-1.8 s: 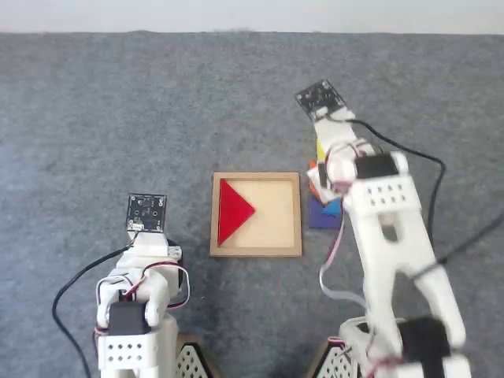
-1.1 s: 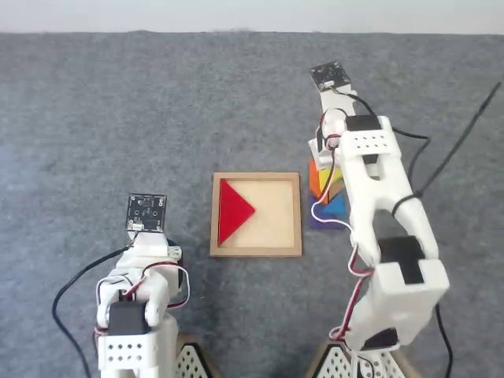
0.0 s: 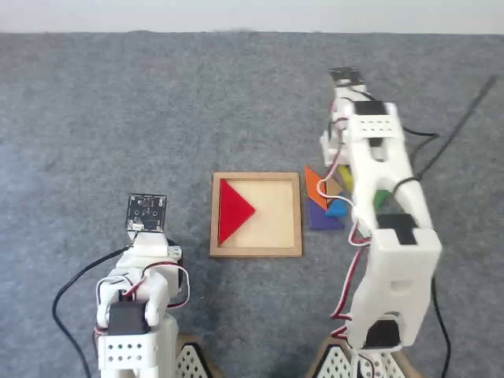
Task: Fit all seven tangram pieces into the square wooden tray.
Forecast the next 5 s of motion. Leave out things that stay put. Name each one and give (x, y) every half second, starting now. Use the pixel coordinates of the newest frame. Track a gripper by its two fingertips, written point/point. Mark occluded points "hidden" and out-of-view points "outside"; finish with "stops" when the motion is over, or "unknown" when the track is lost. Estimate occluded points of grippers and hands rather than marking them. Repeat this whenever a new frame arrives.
yellow large triangle: (353, 169) (360, 196) (365, 206) (359, 200) (301, 194) (263, 184) (256, 191) stops
right gripper: (342, 164)/(356, 162) (350, 189)/(364, 185) (355, 198)/(369, 195) (350, 192)/(363, 189) (291, 191)/(303, 184) (253, 183)/(265, 176) (246, 191)/(258, 183) (245, 189)/(261, 180) (250, 159)/(268, 151) (274, 173)/(293, 167) (298, 188)/(319, 183)

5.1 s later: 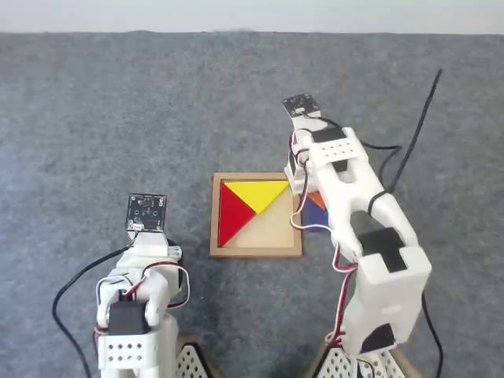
orange parallelogram: (316, 188) (325, 187) (332, 191) (316, 192) (281, 201) (280, 206) (283, 209) stops
blue small triangle: (336, 209) hidden (342, 216) hidden (348, 220) stops
right gripper: (303, 191)/(324, 186) (315, 191)/(334, 188) (324, 189)/(338, 187) (309, 188)/(322, 186) (274, 195)/(287, 195) (271, 198)/(286, 198) (276, 199)/(297, 199) (318, 208)/(338, 207) (361, 217)/(380, 214) (355, 196)/(373, 192) (349, 188)/(363, 184)

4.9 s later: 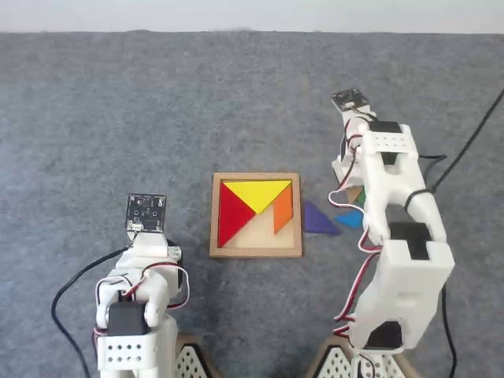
tan small triangle: (354, 191) (354, 192) (300, 207) (268, 218) (269, 221) (269, 224) (268, 227) (268, 228) (268, 229) (268, 229) hidden
left gripper: (162, 246)/(173, 244) (162, 246)/(173, 244) (162, 246)/(173, 244) (162, 246)/(173, 244) (162, 246)/(173, 244) (162, 246)/(173, 244) (163, 245)/(174, 244) (164, 245)/(176, 244) (171, 237)/(183, 238) (185, 218)/(196, 223) (231, 221)/(243, 229)
right gripper: (349, 187)/(364, 183) (350, 188)/(358, 185) (296, 202)/(305, 200) (263, 212)/(273, 211) (262, 214)/(275, 213) (260, 215)/(278, 214) (282, 220)/(301, 219) (339, 233)/(357, 232) (374, 243)/(392, 243) (375, 251)/(393, 251) (376, 252)/(393, 252)

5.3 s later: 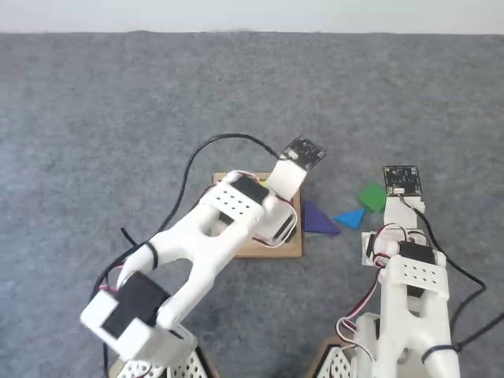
left gripper: (264, 227)/(277, 236) (254, 228)/(267, 235) (250, 226)/(263, 234) (246, 223)/(260, 233) (240, 223)/(254, 233) (232, 224)/(246, 234) (225, 225)/(238, 234) (225, 229)/(237, 238) (231, 234)/(243, 242) (240, 233)/(252, 241) (241, 231)/(254, 239)

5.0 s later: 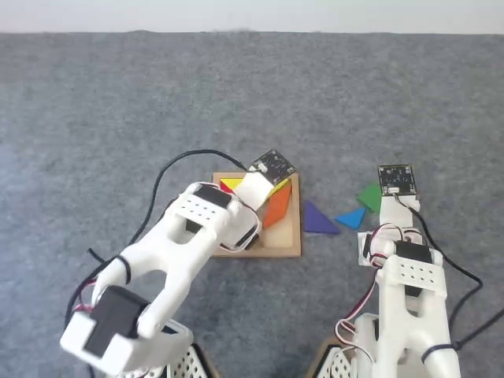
tan small triangle: (257, 226) (260, 221) (264, 216) stops
green square: (375, 197) (375, 197) (375, 197) (375, 197) (375, 197) (374, 197) (372, 197) (370, 192) (374, 188) (376, 186) hidden
left gripper: (241, 231)/(254, 239) (242, 203)/(257, 210) (242, 175)/(260, 180) (214, 173)/(236, 176) (175, 186)/(202, 185) stops
right gripper: (372, 252)/(389, 251) (369, 253)/(387, 252) (367, 255)/(384, 253) (372, 240)/(390, 237) (376, 215)/(395, 212) (361, 198)/(384, 196) (357, 192)/(383, 194) (355, 193)/(381, 196) (361, 186)/(386, 186) (362, 188)/(387, 180) (361, 196)/(384, 183)

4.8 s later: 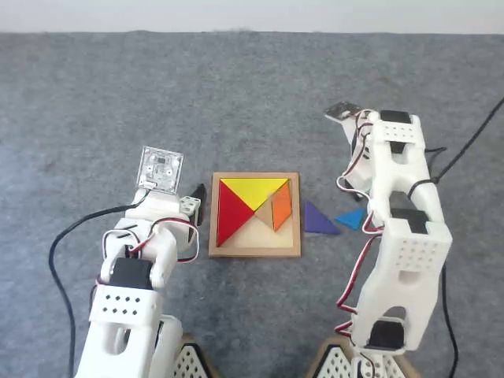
green square: hidden (376, 187) (306, 205) (251, 221) (253, 228) (254, 225) hidden hidden (254, 237) stops
left gripper: (175, 186)/(202, 185) (175, 186)/(202, 185) (151, 180)/(178, 177) (131, 175)/(158, 171) stops
right gripper: (358, 198)/(383, 184) (366, 192)/(387, 181) (297, 212)/(316, 198) (242, 229)/(260, 214) (244, 236)/(263, 220) (243, 238)/(262, 221) (239, 245)/(259, 228) (238, 244)/(258, 227) (246, 239)/(265, 223) (261, 242)/(279, 226) (273, 239)/(292, 225)

